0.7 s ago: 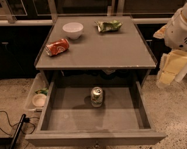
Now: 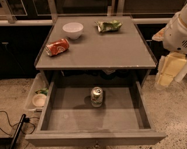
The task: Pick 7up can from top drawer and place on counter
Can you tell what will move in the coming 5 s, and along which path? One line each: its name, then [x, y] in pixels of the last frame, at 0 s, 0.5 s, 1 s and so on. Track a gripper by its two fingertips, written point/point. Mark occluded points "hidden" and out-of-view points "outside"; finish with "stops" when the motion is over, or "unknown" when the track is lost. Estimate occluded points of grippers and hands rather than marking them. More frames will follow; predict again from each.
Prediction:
robot gripper with yellow fingers: [152, 38]/[159, 88] [143, 50]/[149, 98] [134, 62]/[140, 107] [124, 72]/[130, 115] [116, 78]/[118, 119] [112, 80]/[110, 118] [108, 83]/[104, 118] [103, 84]/[99, 117] [99, 88]/[96, 112] [97, 92]/[94, 107] [97, 93]/[95, 106]

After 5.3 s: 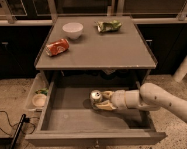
green and silver 7up can: [96, 100] [98, 97] [100, 84] [101, 65] [103, 55] [106, 49] [112, 41] [113, 41] [113, 44] stops
robot gripper with yellow fingers: [98, 93]/[95, 105] [99, 90]/[97, 103] [101, 76]/[99, 90] [103, 57]/[100, 72] [106, 47]/[102, 61] [109, 42]/[105, 55] [113, 36]/[110, 46] [115, 36]/[111, 45] [115, 40]/[111, 47] [115, 41]/[110, 48] [115, 42]/[110, 48]

